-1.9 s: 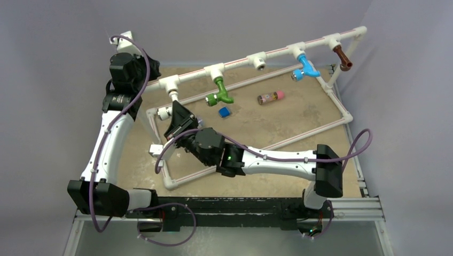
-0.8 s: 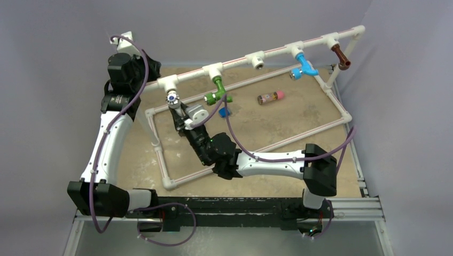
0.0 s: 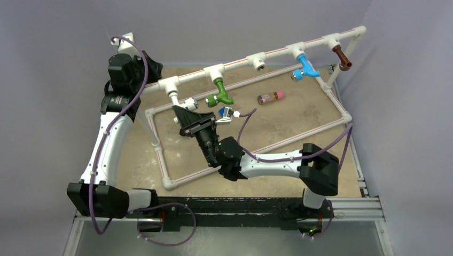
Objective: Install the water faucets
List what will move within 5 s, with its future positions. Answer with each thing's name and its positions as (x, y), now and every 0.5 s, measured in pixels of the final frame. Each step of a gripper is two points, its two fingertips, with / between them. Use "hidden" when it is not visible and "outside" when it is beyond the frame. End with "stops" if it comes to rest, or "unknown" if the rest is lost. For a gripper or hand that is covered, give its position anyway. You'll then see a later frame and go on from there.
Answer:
robot's right gripper: (175, 106)/(176, 108) (176, 106)/(175, 109) (182, 105)/(180, 111) (187, 108)/(186, 114) (194, 117)/(200, 116) (197, 125)/(212, 111) (197, 128)/(207, 112) (183, 121)/(187, 110) (173, 115)/(175, 105) (175, 109)/(176, 101) (174, 103)/(176, 99)

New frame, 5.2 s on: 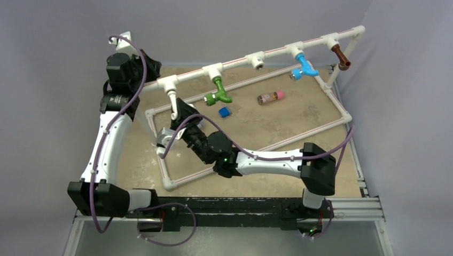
robot's right gripper: (173, 104)/(176, 99) (168, 107)/(175, 103) (171, 109)/(176, 108) (173, 107)/(173, 109) (173, 107)/(172, 110) (177, 110)/(174, 114) (181, 119)/(182, 122) (191, 124)/(201, 119) (186, 128)/(199, 109) (187, 130)/(188, 116) (181, 123)/(177, 114)

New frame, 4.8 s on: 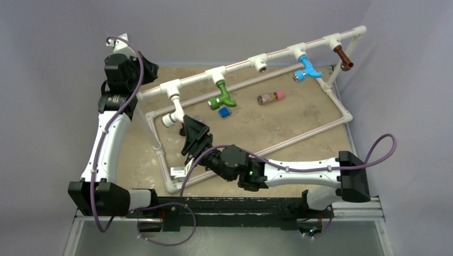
robot's right gripper: (186, 127)/(184, 117) (176, 118)/(171, 109) (174, 111)/(172, 108) (173, 109)/(174, 105) (172, 108)/(178, 105) (173, 107)/(178, 106) (174, 108)/(178, 108) (173, 108)/(173, 110) (175, 110)/(173, 113) (179, 114)/(171, 122) (192, 122)/(189, 126)

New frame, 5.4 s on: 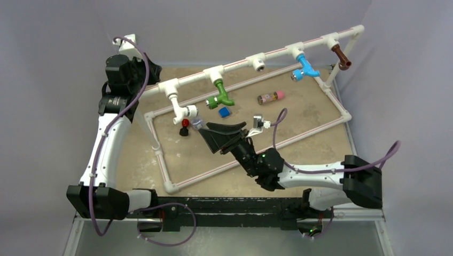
robot's right gripper: (200, 128)/(207, 123) (199, 136)/(214, 115) (185, 132)/(193, 116) (171, 118)/(177, 104) (172, 106)/(174, 103) (172, 106)/(177, 101) (167, 107)/(177, 102) (169, 112)/(181, 105) (168, 122)/(189, 104) (168, 122)/(181, 109) (175, 107)/(178, 104)

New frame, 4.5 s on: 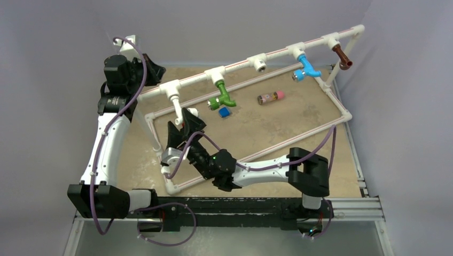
robot's left gripper: (164, 67)/(164, 67) (164, 67)/(164, 67) (161, 66)/(161, 66) (162, 66)/(162, 66) (162, 66)/(162, 66) (162, 62)/(162, 62) (149, 34)/(149, 34) (168, 69)/(169, 69) (185, 112)/(186, 112) (192, 118)/(193, 119) (199, 125)/(200, 126)
robot's right gripper: (168, 121)/(181, 109) (175, 106)/(178, 104) (174, 106)/(179, 103) (173, 108)/(181, 103) (173, 119)/(194, 103) (189, 126)/(211, 104) (237, 129)/(261, 112) (261, 119)/(284, 115) (292, 114)/(312, 120) (292, 112)/(311, 117) (293, 110)/(312, 116)

